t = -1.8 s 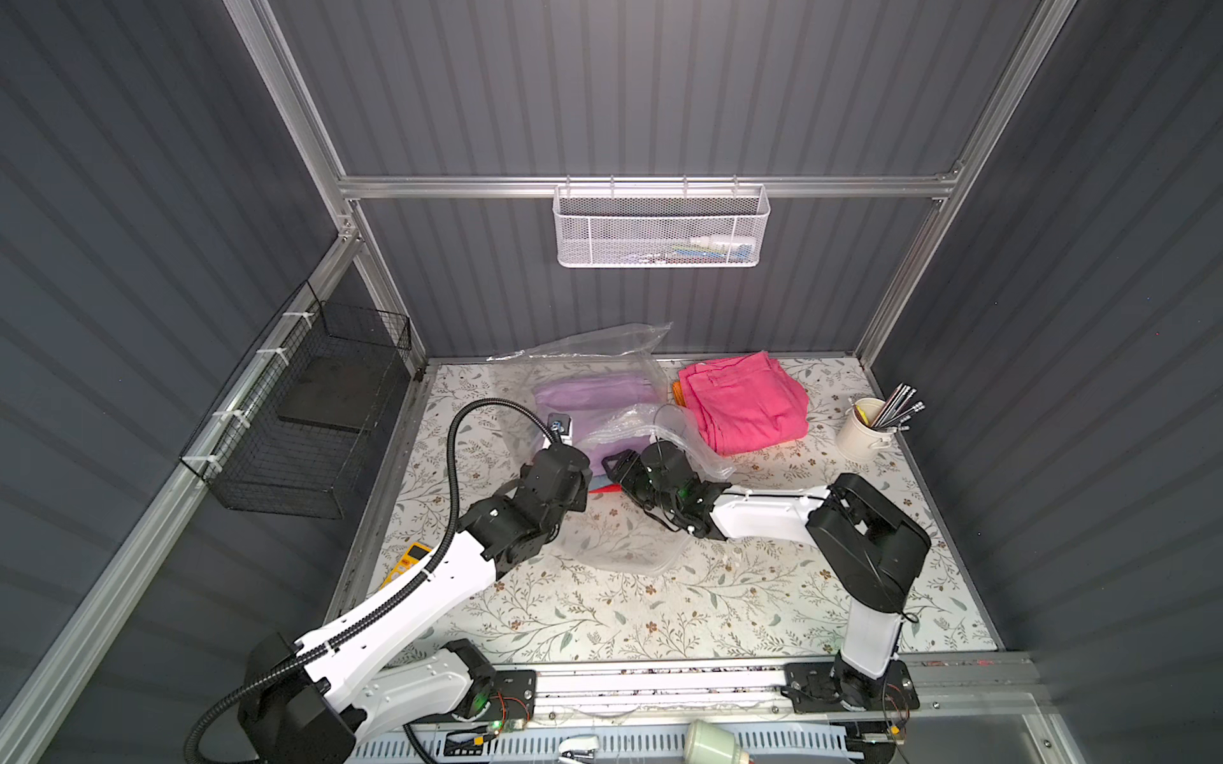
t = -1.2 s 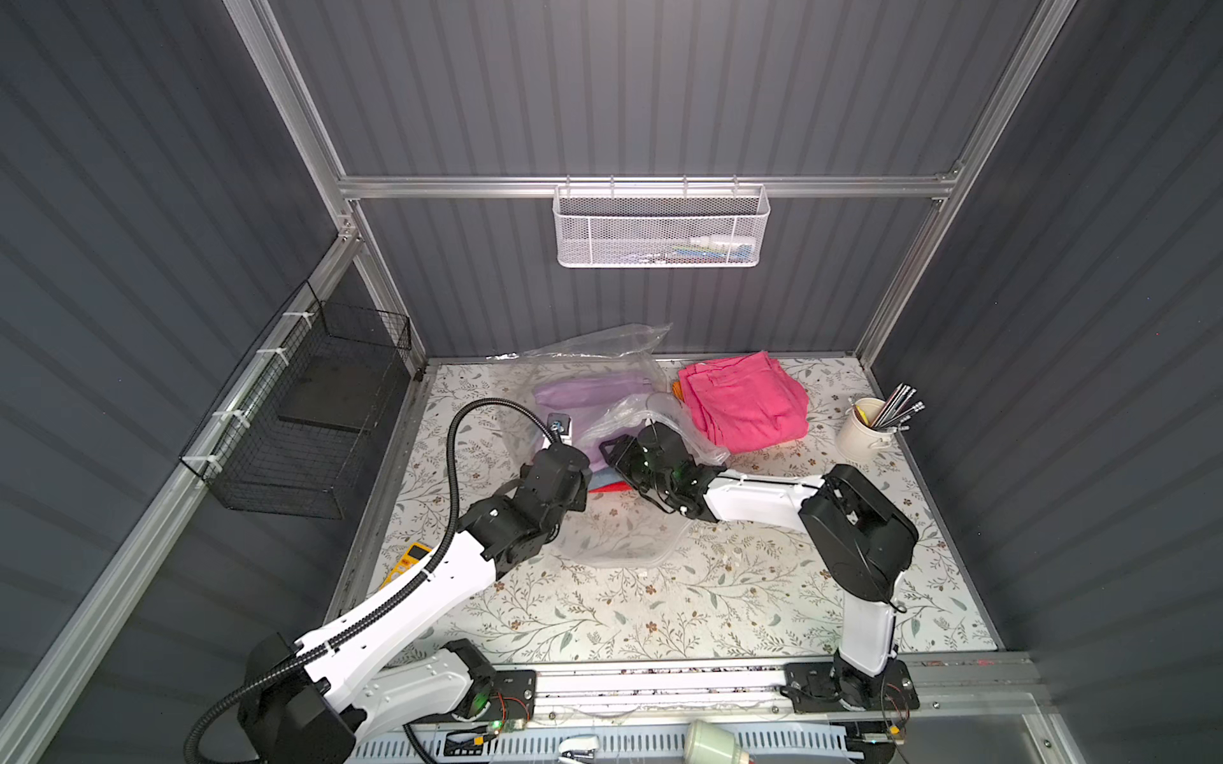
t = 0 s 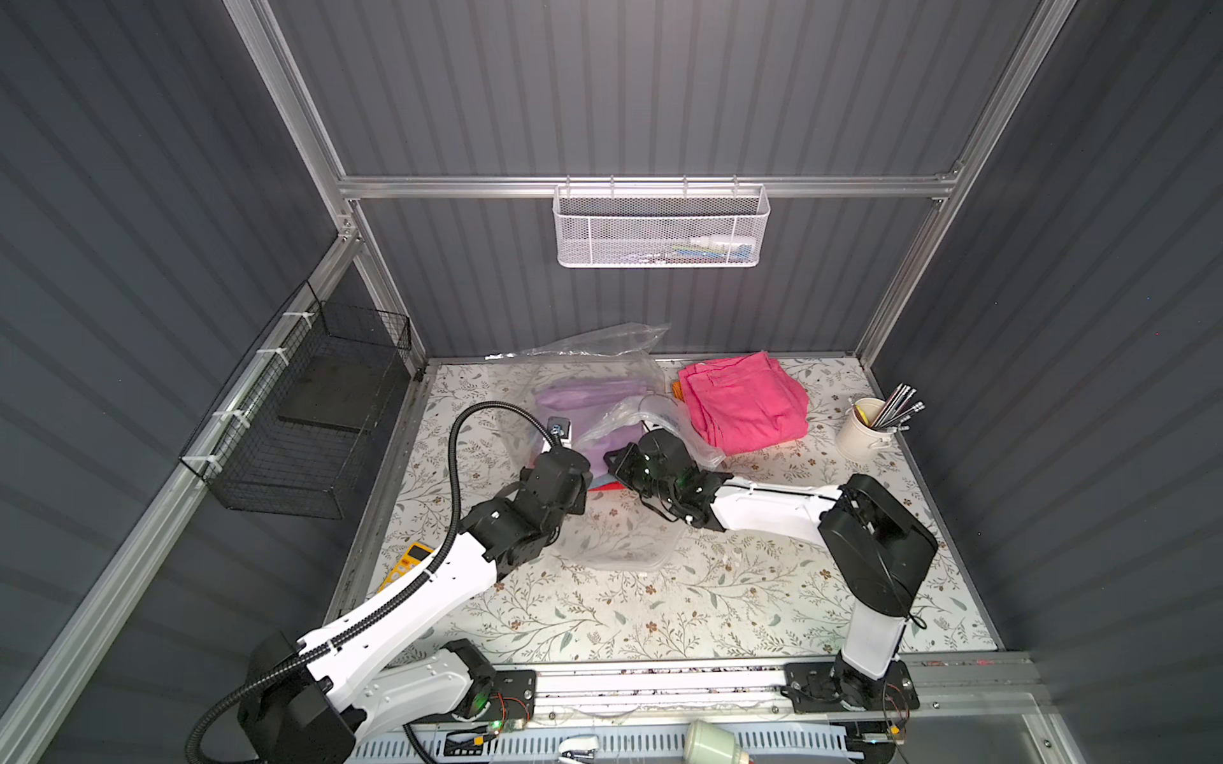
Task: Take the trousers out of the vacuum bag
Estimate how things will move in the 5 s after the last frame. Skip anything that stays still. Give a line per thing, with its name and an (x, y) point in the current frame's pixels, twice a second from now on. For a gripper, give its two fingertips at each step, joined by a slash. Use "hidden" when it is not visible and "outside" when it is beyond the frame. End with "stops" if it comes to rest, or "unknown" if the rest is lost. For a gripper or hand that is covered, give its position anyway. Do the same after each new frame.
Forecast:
purple folded trousers: (594, 426) (594, 425) (593, 423) (592, 423) (593, 425) (594, 427) (597, 430) (605, 449) (617, 472) (641, 473) (665, 475)
robot's right gripper: (605, 457)/(607, 459) (600, 457)/(618, 473) (600, 445)/(612, 457) (603, 449)/(605, 450) (608, 442)/(611, 444) (597, 460)/(607, 467) (610, 450)/(612, 453) (608, 463)/(610, 465) (620, 474)/(623, 475) (654, 478)/(656, 480) (691, 456)/(694, 457)

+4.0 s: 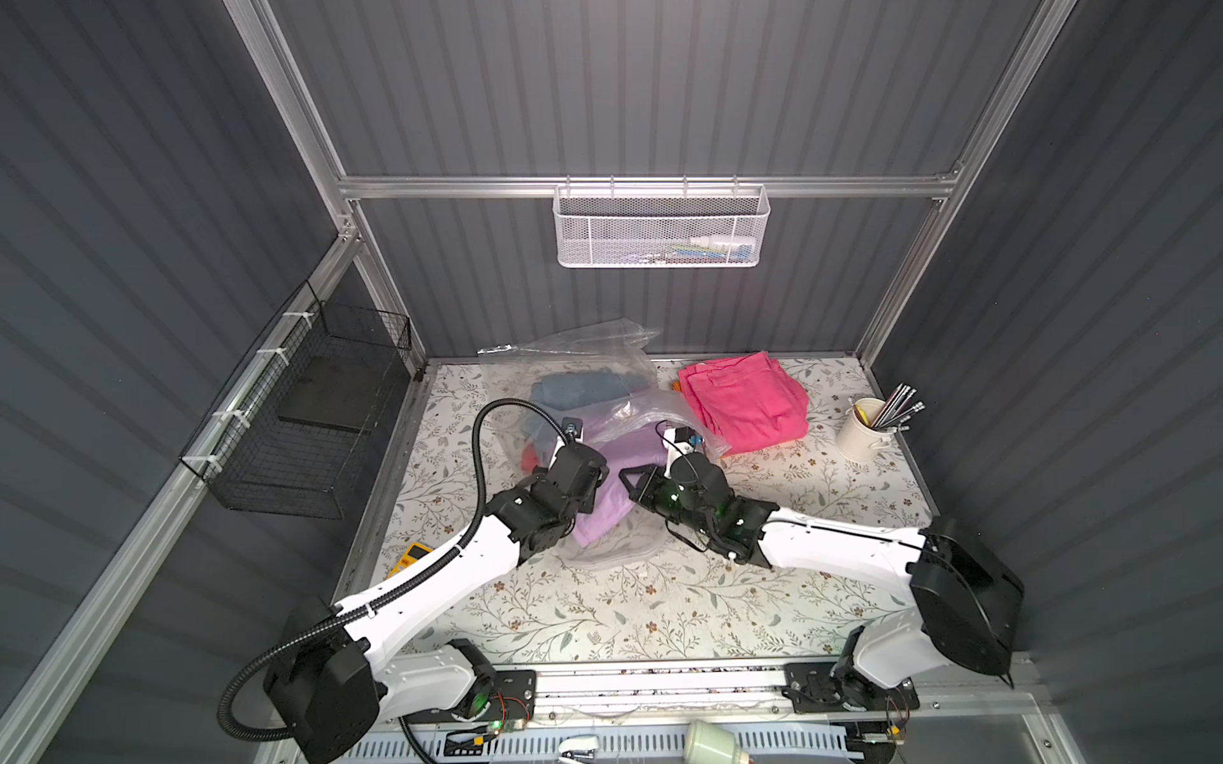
purple folded trousers: (617, 472) (641, 473) (665, 475) (723, 446) (785, 410) (773, 428) (761, 445) (741, 506) (754, 523) (768, 523) (771, 523)
robot's left gripper: (569, 470)/(570, 470) (573, 468)/(574, 468) (580, 466)/(581, 466) (584, 470)/(584, 470) (575, 484)/(576, 484) (563, 475)/(564, 475) (555, 475)/(556, 475) (548, 472)/(548, 472) stops
robot's right gripper: (620, 474)/(623, 475) (653, 478)/(656, 480) (691, 456)/(694, 457) (750, 402)/(752, 403) (822, 371)/(825, 373) (800, 449)/(803, 451) (778, 414)/(781, 416) (768, 493)/(770, 496) (781, 551)/(783, 554) (791, 555)/(794, 558) (797, 514)/(827, 551)

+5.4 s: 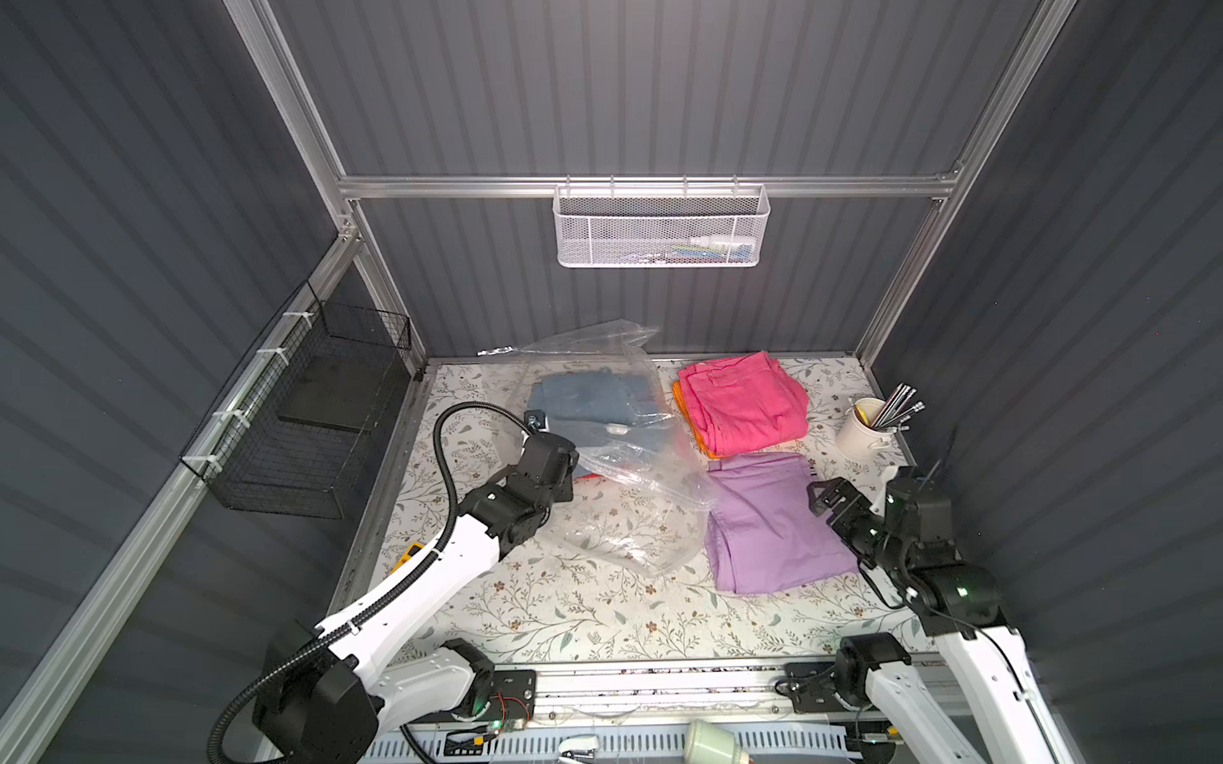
robot's right gripper: (810, 487)/(845, 523) (767, 518)/(801, 554) (752, 482)/(784, 516) (713, 482)/(742, 514) (731, 449)/(756, 481) (688, 448)/(717, 466) (622, 486)/(659, 493) (587, 518)/(624, 522) (577, 525)/(612, 534) (583, 496)/(612, 513) (578, 478)/(602, 495)

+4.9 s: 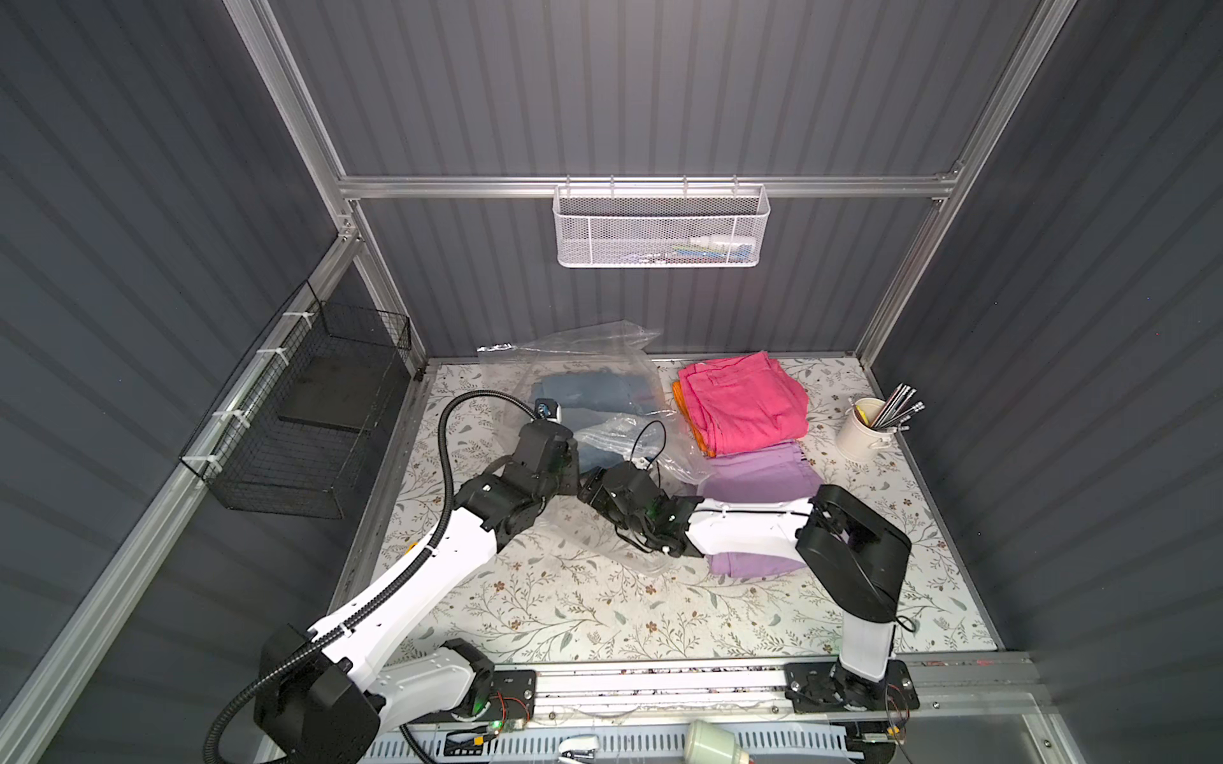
robot's right gripper: (576, 478)/(600, 496) (590, 464)/(613, 483) (586, 451)/(604, 468) (586, 453)/(605, 471) (591, 450)/(601, 459) (593, 443)/(596, 445) (587, 469)/(604, 481) (590, 470)/(608, 486) (589, 456)/(605, 471) (588, 443)/(605, 458) (590, 452)/(600, 461)

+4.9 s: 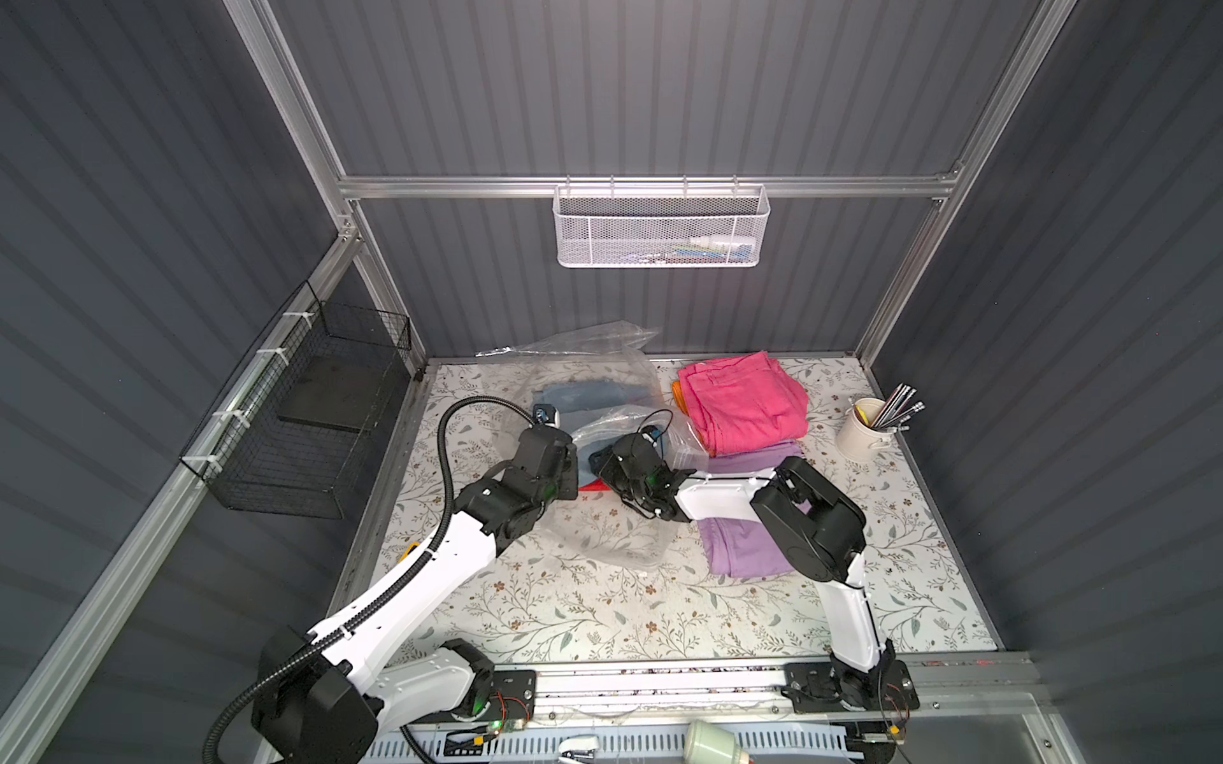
blue folded trousers: (594, 428) (594, 428) (593, 426) (596, 432) (599, 436) (599, 449) (601, 459) stops
red folded garment: (592, 451) (592, 451) (592, 450) (595, 458) (599, 466) (600, 477) stops

